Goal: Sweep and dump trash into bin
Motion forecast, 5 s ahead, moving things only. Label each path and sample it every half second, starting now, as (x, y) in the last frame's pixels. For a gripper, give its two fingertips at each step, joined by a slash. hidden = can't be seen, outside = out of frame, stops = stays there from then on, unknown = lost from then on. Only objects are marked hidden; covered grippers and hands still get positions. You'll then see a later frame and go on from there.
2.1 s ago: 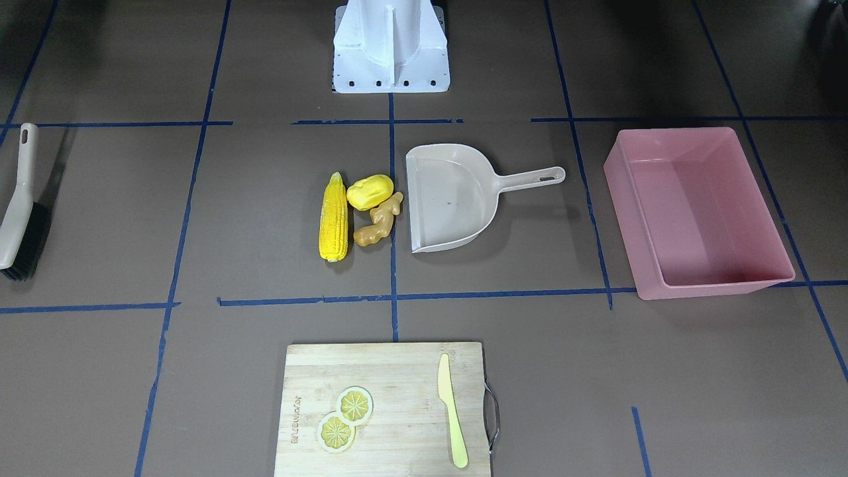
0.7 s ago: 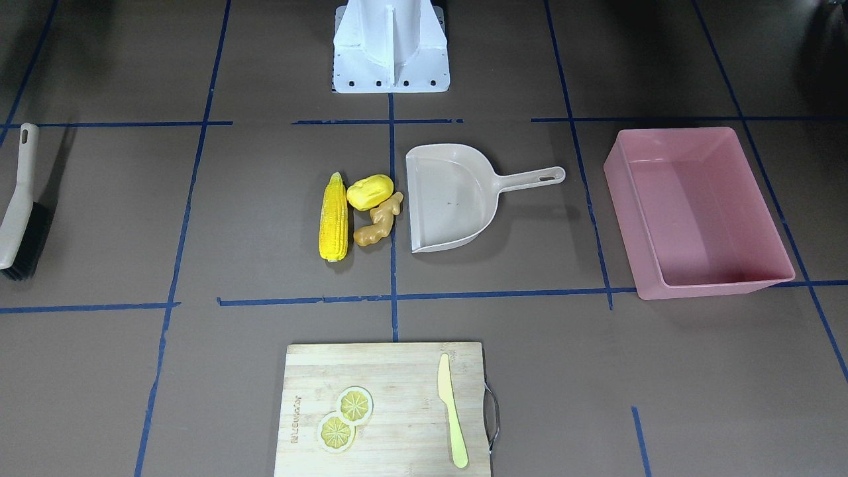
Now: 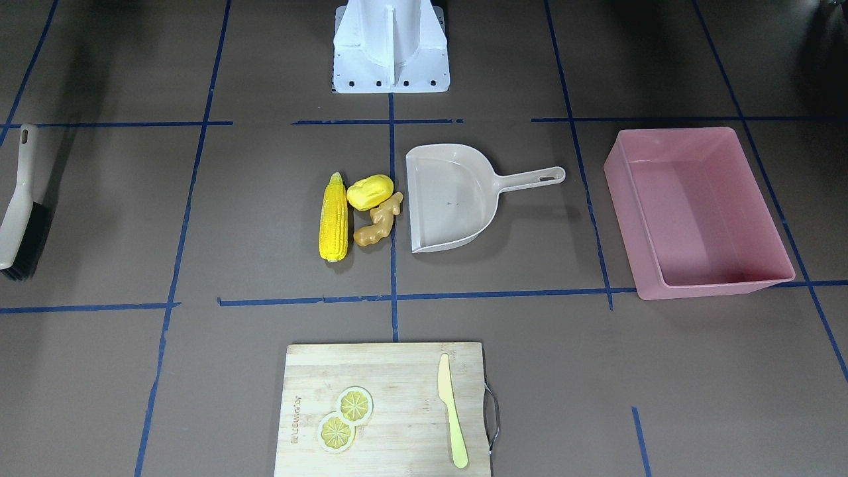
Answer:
white brush with black bristles: (23, 213) (23, 213) (23, 213) (25, 213) (31, 211) (36, 209) (55, 209) (74, 208) (81, 208) stops
robot's left gripper: outside outside outside outside outside outside outside/(840, 197) (776, 226)/(727, 186) (647, 211)/(615, 164) (551, 195)/(534, 151) (517, 194)/(505, 153)
robot's right gripper: outside (27, 160)/outside (52, 177)/(2, 180) (57, 181)/(16, 184) (44, 185)/(30, 186) (52, 181)/(38, 182) (79, 177)/(64, 179) (90, 179)/(76, 181) stops

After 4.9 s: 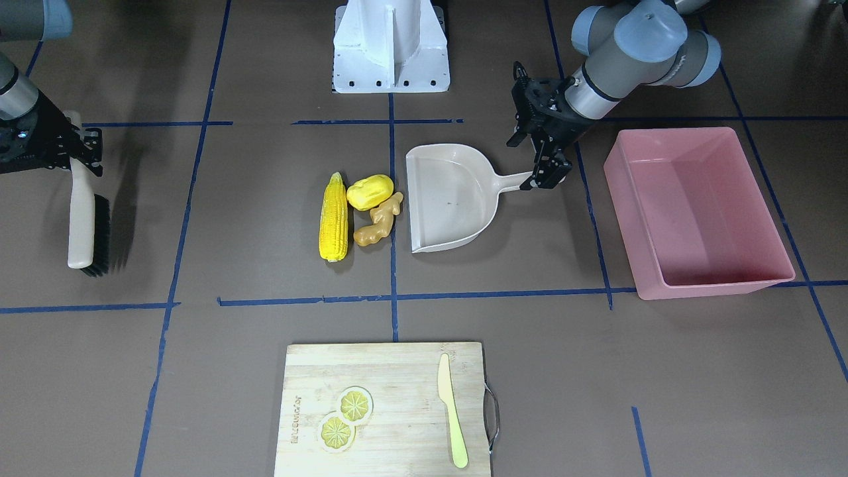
white brush with black bristles: (86, 207) (86, 207) (86, 207) (86, 207) (86, 207) (86, 207) (87, 207) (93, 203) (119, 191) (176, 182) (220, 179)
robot's left gripper: (522, 192)/(509, 151) (515, 202)/(504, 162) (514, 208)/(505, 170) (513, 210)/(504, 175) (502, 199)/(499, 186) (506, 203)/(502, 189) (517, 196)/(514, 182) (513, 190)/(511, 176) (508, 202)/(505, 188) (505, 205)/(502, 191) (501, 205)/(499, 191)
robot's right gripper: (96, 177)/(82, 179) (96, 177)/(82, 179) (96, 177)/(81, 179) (95, 177)/(81, 179) (95, 177)/(81, 179) (95, 176)/(81, 179) (95, 176)/(81, 179) (98, 175)/(84, 178) (123, 163)/(109, 166) (184, 154)/(172, 156) (235, 148)/(223, 150)

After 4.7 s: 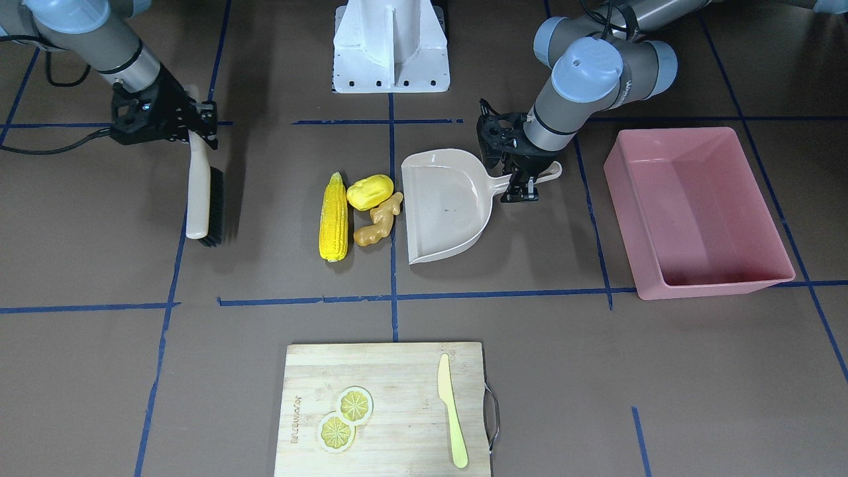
white brush with black bristles: (201, 178) (235, 180) (269, 182) (303, 184) (324, 183) (344, 182) (358, 178) (370, 172) (382, 168) (397, 169) (411, 170)
yellow corn cob: (334, 219) (334, 219) (334, 219) (334, 219) (355, 220) (377, 222) (389, 221) (397, 220) (406, 220) (420, 226) (433, 232)
yellow potato: (370, 192) (370, 192) (370, 192) (370, 192) (377, 183) (385, 174) (394, 169) (403, 167) (414, 167) (426, 172) (439, 178)
tan ginger root: (379, 221) (379, 221) (379, 221) (379, 221) (393, 220) (407, 218) (416, 217) (423, 217) (432, 218) (449, 219) (466, 220)
robot's right gripper: (209, 152)/(197, 154) (256, 145)/(244, 147) (298, 149)/(286, 151) (316, 162)/(304, 163) (334, 167)/(322, 169) (353, 165)/(341, 167) (368, 161)/(357, 163) (380, 154)/(369, 156) (394, 149)/(383, 151) (407, 150)/(395, 153) (417, 153)/(406, 156)

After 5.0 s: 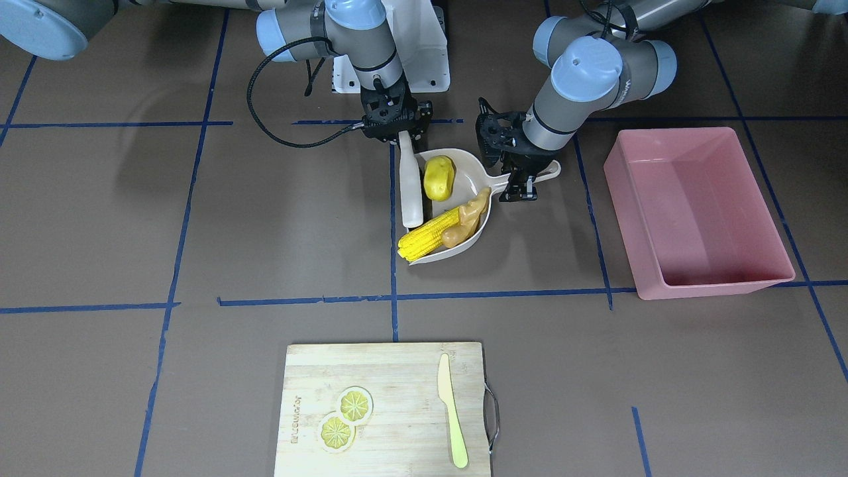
white brush with black bristles: (411, 170) (397, 165) (383, 161) (367, 158) (344, 162) (321, 165) (301, 169) (293, 173) (285, 176) stops
white dustpan: (452, 200) (452, 200) (452, 200) (451, 200) (447, 199) (442, 198) (452, 201) (528, 219) (604, 237) (688, 250) (761, 255)
yellow corn cob: (433, 232) (431, 227) (429, 222) (427, 218) (423, 218) (418, 217) (429, 219) (513, 238) (597, 257) (685, 270) (760, 274)
yellow potato: (439, 178) (438, 177) (438, 177) (436, 176) (429, 174) (422, 171) (428, 172) (499, 188) (569, 203) (647, 218) (717, 227)
tan ginger root: (466, 220) (465, 220) (464, 221) (462, 221) (460, 220) (459, 219) (471, 221) (554, 237) (637, 252) (724, 262) (797, 264)
robot's left gripper: (501, 204)/(498, 190) (501, 204)/(498, 190) (501, 204)/(498, 190) (501, 203)/(498, 189) (498, 202)/(495, 188) (490, 199)/(486, 185) (496, 202)/(490, 187) (557, 214)/(548, 198) (647, 222)/(635, 206) (737, 227)/(720, 212) (809, 226)/(791, 213)
robot's right gripper: (417, 153)/(406, 156) (404, 146)/(392, 149) (391, 142)/(379, 144) (377, 141)/(365, 142) (350, 142)/(337, 143) (331, 146)/(318, 147) (307, 150)/(294, 150) (294, 155)/(281, 156) stops

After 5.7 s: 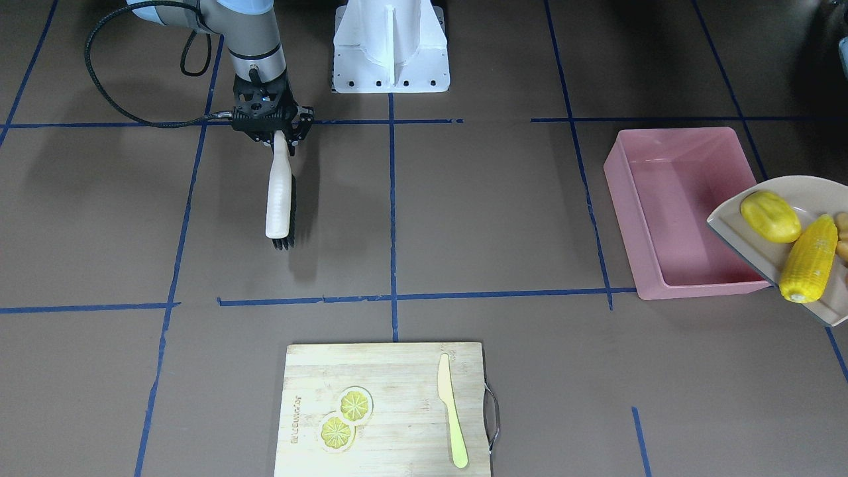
white dustpan: (806, 244) (802, 233) (799, 223) (793, 224) (797, 224) (793, 225) (757, 220) (719, 215) (638, 203) (557, 190) (477, 178)
yellow corn cob: (810, 260) (759, 239) (710, 222) (681, 255) stops
yellow potato: (770, 216) (743, 204) (715, 193) (653, 207) (649, 207) (649, 207) hidden hidden hidden hidden (649, 207)
tan ginger root: (845, 249) (802, 238) (757, 228) (675, 227) (676, 229) (676, 229) hidden hidden hidden hidden (676, 229)
robot's left gripper: outside outside outside outside outside outside outside/(845, 196) (781, 207)/(768, 189) (664, 190)/(656, 173) (581, 187)/(577, 171) (528, 186)/(526, 172)

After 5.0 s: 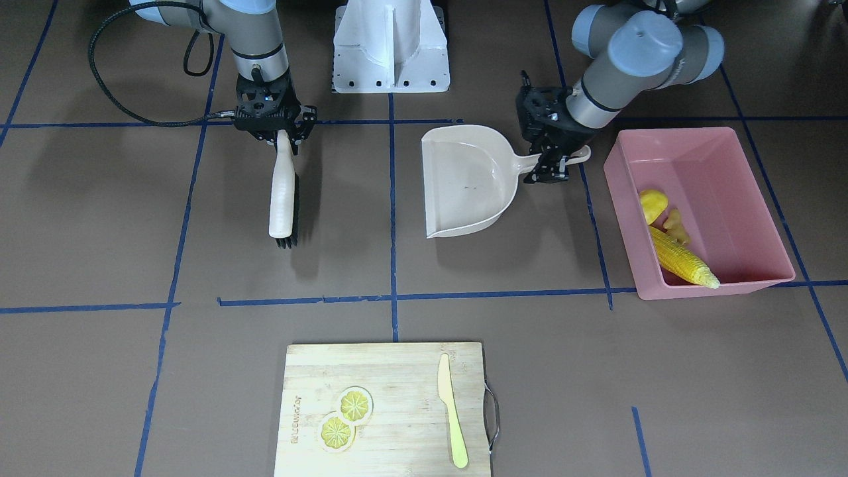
white brush with black bristles: (284, 178) (284, 178) (284, 178) (284, 178) (284, 178) (285, 177) (287, 177) (288, 177) (274, 179) (207, 192) (141, 205)
white dustpan: (477, 178) (459, 184) (447, 188) stops
robot's left gripper: (528, 186)/(526, 172) (499, 190)/(496, 177) (490, 199)/(486, 175) (496, 203)/(488, 164) (534, 192)/(516, 151) (638, 221)/(597, 183) (799, 238)/(737, 213) outside outside outside outside
robot's right gripper: (294, 158)/(281, 158) (295, 157)/(282, 157) (296, 157)/(283, 157) (296, 157)/(283, 157) (295, 157)/(282, 158) (296, 157)/(283, 158) (296, 157)/(283, 157) (298, 157)/(285, 157) (297, 156)/(284, 157) (263, 159)/(249, 160) (172, 177)/(157, 178)

